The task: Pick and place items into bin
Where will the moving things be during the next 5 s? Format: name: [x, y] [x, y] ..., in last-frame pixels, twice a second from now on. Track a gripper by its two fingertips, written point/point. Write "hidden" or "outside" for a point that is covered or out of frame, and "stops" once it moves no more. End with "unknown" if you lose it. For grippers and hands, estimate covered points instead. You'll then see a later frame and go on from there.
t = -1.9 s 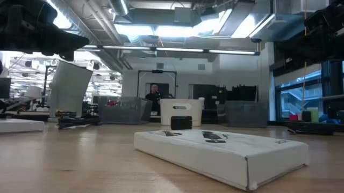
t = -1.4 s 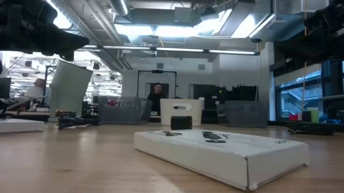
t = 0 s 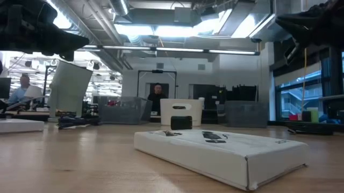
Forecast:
black coiled cable: [311, 129] [311, 129] [311, 129] [311, 129] [309, 124] [305, 111] [301, 98] [274, 71] [242, 64] [236, 104] hidden
robot's left gripper: [88, 42]/[88, 41] [88, 41]/[88, 41] [88, 41]/[88, 41] [88, 31]/[87, 30] [91, 29]/[91, 29] [94, 38]/[93, 38] [88, 33]/[88, 33] [95, 37]/[95, 37] [99, 40]/[99, 39] [101, 39]/[101, 39] [102, 40]/[102, 40]
robot's right gripper: [280, 17]/[278, 20] [264, 35]/[264, 35] [269, 44]/[269, 44] [274, 69]/[275, 70] [289, 109]/[299, 111] [298, 135]/[315, 137] [304, 131]/[306, 131] [257, 63]/[258, 63] [233, 65]/[234, 66] [231, 96]/[232, 96] [236, 111]/[236, 111]

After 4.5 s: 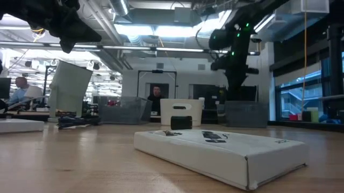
robot's left gripper: [101, 39]/[101, 39] [102, 40]/[102, 40] [102, 41]/[102, 40] [102, 41]/[102, 40] [102, 41]/[102, 40] [102, 44]/[102, 38] [106, 46]/[104, 38] [139, 43]/[139, 37] [172, 77]/[169, 75] [185, 106]/[178, 108] [186, 122]/[178, 124]
robot's right gripper: [231, 96]/[232, 96] [236, 111]/[236, 111] [238, 120]/[238, 120] [237, 120]/[239, 120] [238, 77]/[242, 78] [246, 44]/[251, 49] [245, 58]/[249, 64] [271, 88]/[274, 92] [283, 91]/[283, 95] [288, 90]/[288, 94] [288, 90]/[288, 94]

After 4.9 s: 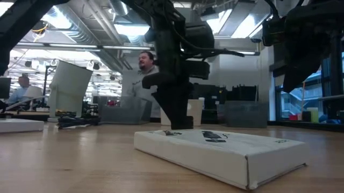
small black box: [182, 123] [182, 123] [182, 123] [170, 93] [147, 70] [130, 93] [121, 111] [120, 117] stops
robot's left gripper: [184, 122]/[176, 124] [189, 126]/[183, 129] [187, 128]/[184, 130] [181, 92]/[181, 93] [136, 65]/[140, 65] [127, 89]/[132, 88] [123, 113]/[125, 113] [122, 116]/[124, 118] [123, 97]/[127, 97] [143, 59]/[150, 57] [165, 44]/[168, 40]
robot's right gripper: [288, 90]/[288, 94] [287, 90]/[287, 94] [287, 90]/[287, 94] [284, 90]/[283, 93] [268, 80]/[269, 85] [252, 79]/[256, 84] [241, 77]/[246, 82] [240, 76]/[245, 82] [241, 76]/[245, 82] [249, 83]/[253, 87] [277, 73]/[279, 75]

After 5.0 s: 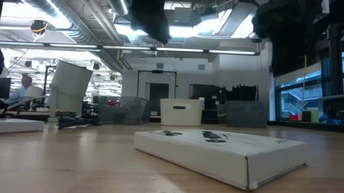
light grey bundled cable: hidden hidden hidden hidden hidden [249, 57] [243, 82] [239, 109] [239, 120] stops
robot's left gripper: [165, 44]/[168, 40] [142, 51]/[142, 47] [124, 38]/[123, 32] [124, 38]/[123, 34] [111, 52]/[107, 48] [111, 46]/[110, 44] [116, 42]/[116, 40] [114, 43]/[116, 41] [114, 43]/[116, 41] [114, 44]/[117, 39] [117, 35]/[119, 28]
robot's right gripper: [277, 73]/[279, 75] outside outside outside outside [265, 49]/[266, 49] [232, 83]/[232, 84] [232, 112]/[236, 112] [228, 99]/[231, 100] [232, 52]/[236, 54] [250, 52]/[250, 53]

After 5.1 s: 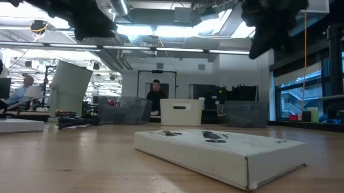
dark cable with green tie: hidden hidden hidden hidden hidden hidden hidden [102, 35] [176, 29] [196, 24] [202, 26]
robot's left gripper: [116, 35]/[117, 29] [93, 47]/[90, 43] [30, 53]/[24, 46] outside outside outside outside [131, 33]/[132, 32] [191, 26]/[192, 25] [199, 17]/[199, 17] [215, 17]/[215, 17]
robot's right gripper: [252, 59]/[252, 59] [265, 80]/[265, 80] [267, 81]/[267, 82] [267, 81]/[266, 81] [263, 77]/[263, 78] [260, 74]/[259, 74] [260, 74]/[260, 74] [235, 63]/[235, 65] [205, 6]/[206, 16] [200, 9]/[203, 18] [200, 7]/[202, 15]

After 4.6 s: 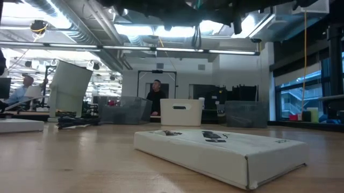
dark cable with green tie: [197, 24] [203, 27] [210, 32] [218, 43] [224, 50] hidden hidden hidden hidden hidden hidden
robot's left gripper: [202, 17]/[202, 16] [214, 19]/[214, 18] [212, 24]/[214, 21] [178, 40]/[180, 37] [148, 49]/[149, 45] [138, 39]/[140, 35] [137, 41]/[139, 37] [137, 41]/[139, 37] [137, 41]/[139, 37] [137, 41]/[139, 38] [132, 44]/[134, 40]
robot's right gripper: [200, 8]/[203, 17] [201, 10]/[202, 14] [202, 14]/[202, 15] [204, 27]/[204, 28] [221, 64]/[222, 64] [226, 100]/[227, 100] [230, 109]/[234, 109] [230, 108]/[233, 108] [229, 102]/[235, 103] [228, 93]/[237, 94] [235, 58]/[241, 62]

